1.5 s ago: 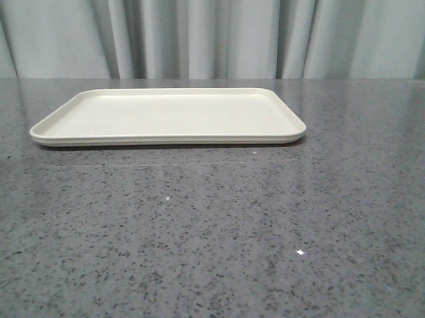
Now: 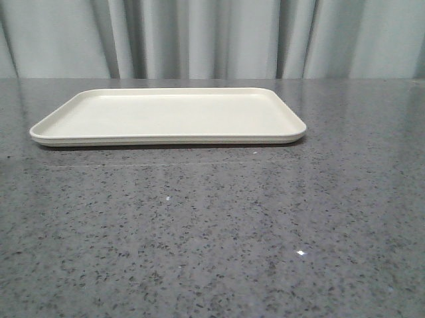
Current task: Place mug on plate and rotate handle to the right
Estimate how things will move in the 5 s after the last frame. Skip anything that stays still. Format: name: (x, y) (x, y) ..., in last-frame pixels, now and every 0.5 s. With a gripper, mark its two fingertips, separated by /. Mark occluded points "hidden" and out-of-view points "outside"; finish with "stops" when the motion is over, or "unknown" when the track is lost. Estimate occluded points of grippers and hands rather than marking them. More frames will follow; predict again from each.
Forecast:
white smiley mug with black handle: hidden hidden hidden hidden hidden hidden hidden hidden hidden (45, 38) (140, 41)

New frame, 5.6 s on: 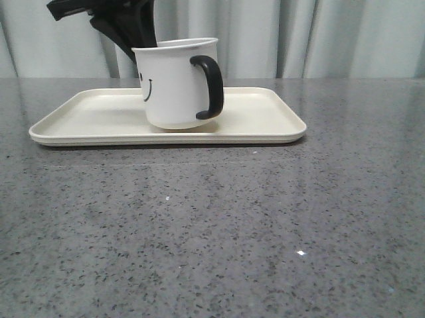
white smiley mug with black handle: (179, 83) (173, 87) (171, 87) (168, 87) stops
left gripper: (139, 65)/(150, 62) (134, 67)/(146, 64) (132, 67)/(144, 65) (130, 67)/(142, 65) (128, 68)/(145, 66) (122, 57)/(157, 53) (118, 39)/(166, 33) outside outside outside outside

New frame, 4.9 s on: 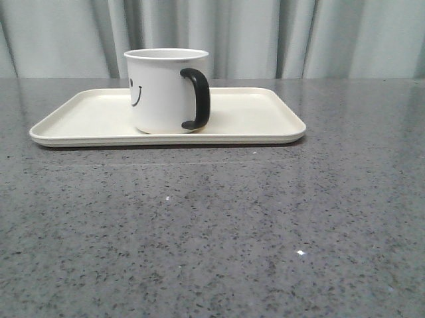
white smiley mug with black handle: (168, 91) (168, 91) (168, 91) (168, 91) (166, 90) (163, 81) (164, 51) (168, 48) (179, 46) (185, 77) (187, 88)
right gripper: outside outside (211, 3)/(261, 13) (168, 46)/(215, 51) (174, 71)/(207, 74) (182, 61)/(193, 59) (175, 26)/(187, 24) (169, 25)/(181, 22) (176, 25)/(187, 22) (181, 56)/(193, 53) (183, 66)/(194, 64)

